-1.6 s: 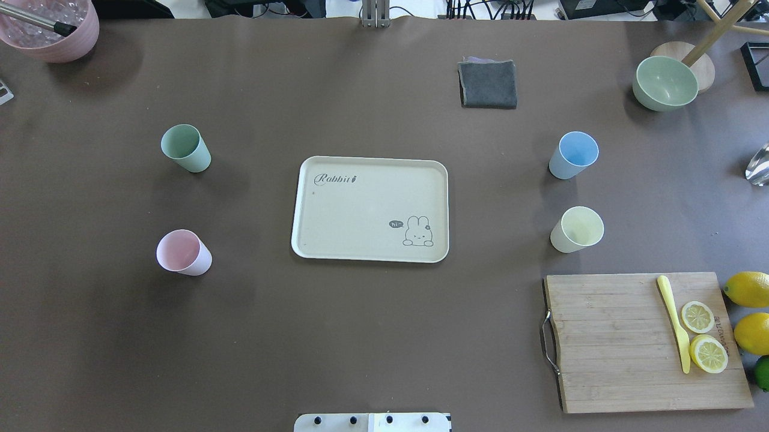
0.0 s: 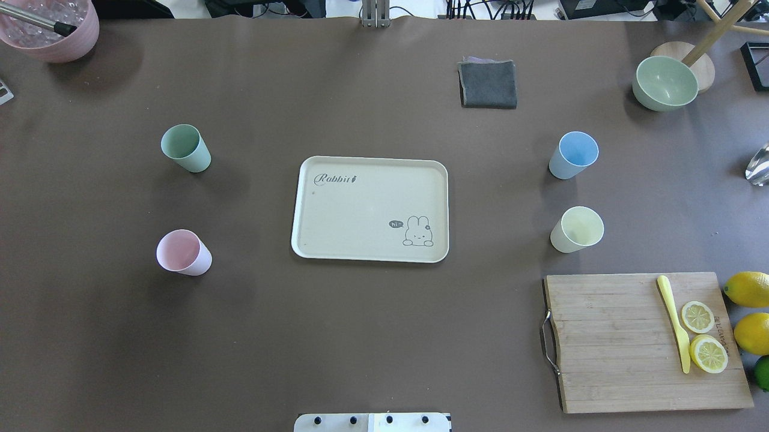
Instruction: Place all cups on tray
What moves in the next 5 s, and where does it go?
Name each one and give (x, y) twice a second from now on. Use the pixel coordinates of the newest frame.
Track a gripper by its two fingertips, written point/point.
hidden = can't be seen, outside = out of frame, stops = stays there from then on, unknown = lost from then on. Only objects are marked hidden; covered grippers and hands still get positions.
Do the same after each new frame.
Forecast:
pink cup: (184, 252) (184, 252) (184, 252) (184, 252) (184, 252) (185, 252) (191, 255) (215, 246) (252, 233) (276, 233) (301, 234)
pale yellow cup: (577, 229) (577, 229) (577, 229) (577, 229) (577, 229) (577, 229) (577, 229) (577, 229) (564, 226) (528, 217) (493, 207)
robot's left gripper: outside outside outside (29, 185)/(77, 185) (106, 217)/(152, 220) (142, 242)/(178, 246) (173, 254)/(178, 255) (185, 251)/(186, 251) (247, 228)/(248, 228) (291, 234)/(292, 233) (291, 235)/(301, 234)
robot's right gripper: outside outside (766, 152)/outside (693, 178)/(736, 176) (644, 196)/(687, 192) (623, 198)/(663, 193) (610, 207)/(650, 202) (589, 221)/(625, 216) (589, 227)/(606, 224) (583, 220)/(584, 220) (528, 203)/(530, 203)

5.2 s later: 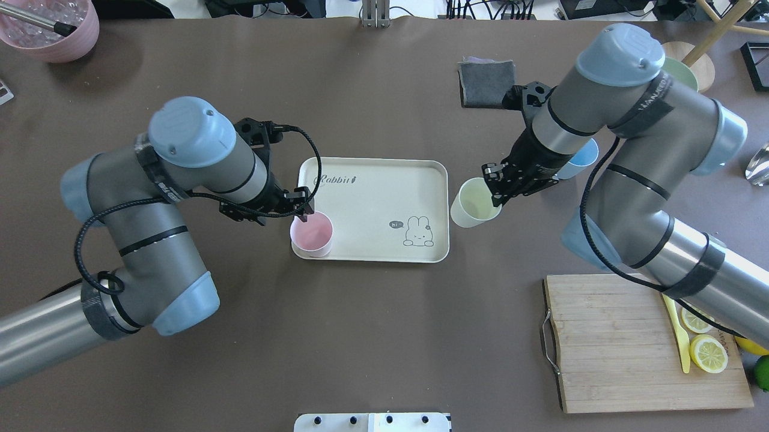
green cup: (185, 148) (185, 148) (185, 148) (185, 148) (186, 148) (208, 145) (254, 135) (296, 158) (312, 175) stops
pale yellow cup: (476, 203) (444, 211) (422, 216) stops
blue cup: (574, 155) hidden hidden hidden (574, 155) (574, 155) (575, 155) (578, 153) (562, 149) (513, 158) (455, 169)
robot's left gripper: (270, 220)/(299, 218) (200, 172)/(247, 174) (135, 128)/(180, 137) (128, 131)/(170, 139) (159, 150)/(181, 153) (193, 147)/(194, 147) (240, 141)/(241, 141) (282, 164)/(284, 164) (298, 184)/(300, 184) (280, 175)/(305, 173) (203, 137)/(246, 136)
robot's right gripper: (497, 203)/(498, 203) (449, 206)/(450, 206) (434, 213)/(451, 213) (474, 163)/(520, 167) (552, 134)/(597, 133) (586, 134)/(631, 129) (594, 143)/(631, 138) (594, 160)/(622, 157) (584, 155)/(589, 155) (511, 150)/(512, 150) (442, 180)/(443, 181)

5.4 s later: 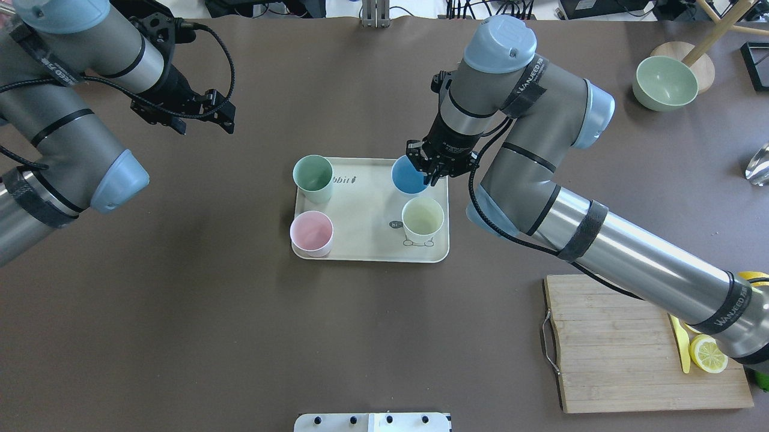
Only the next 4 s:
robot's left gripper: (186, 129)/(230, 129) (172, 123)/(217, 121) (97, 102)/(147, 107) outside/(8, 114) outside outside outside outside outside
robot's right gripper: (429, 182)/(433, 183) (433, 156)/(470, 163) (574, 131)/(618, 135) (734, 130)/outside outside outside outside outside outside

